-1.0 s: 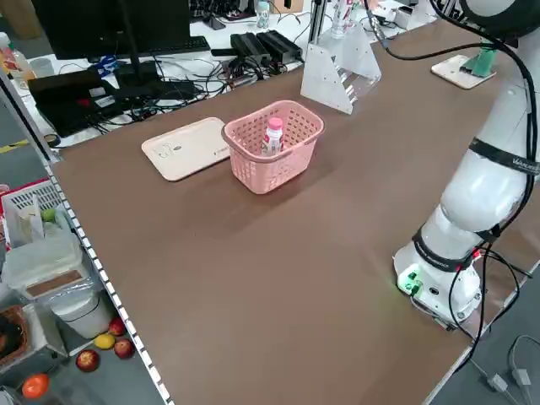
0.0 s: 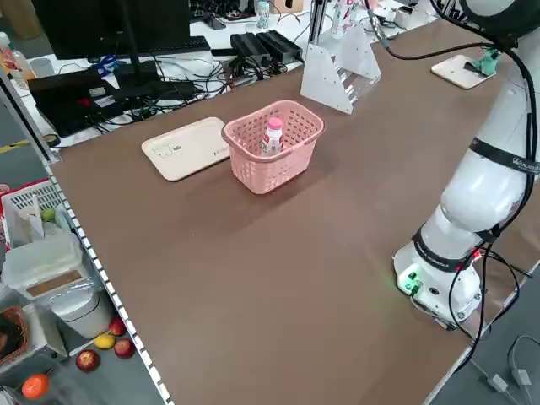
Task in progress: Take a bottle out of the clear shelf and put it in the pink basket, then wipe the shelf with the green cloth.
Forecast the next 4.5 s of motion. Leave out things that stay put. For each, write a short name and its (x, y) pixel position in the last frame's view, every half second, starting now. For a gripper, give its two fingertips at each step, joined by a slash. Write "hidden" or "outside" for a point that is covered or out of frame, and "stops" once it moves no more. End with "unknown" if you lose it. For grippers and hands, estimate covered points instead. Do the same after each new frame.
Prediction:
robot's right gripper: (492, 58)/(492, 58) (484, 59)/(485, 59) (483, 57)/(490, 57) (488, 44)/(496, 46) (489, 23)/(496, 28) (472, 8)/(475, 13) outside outside outside outside

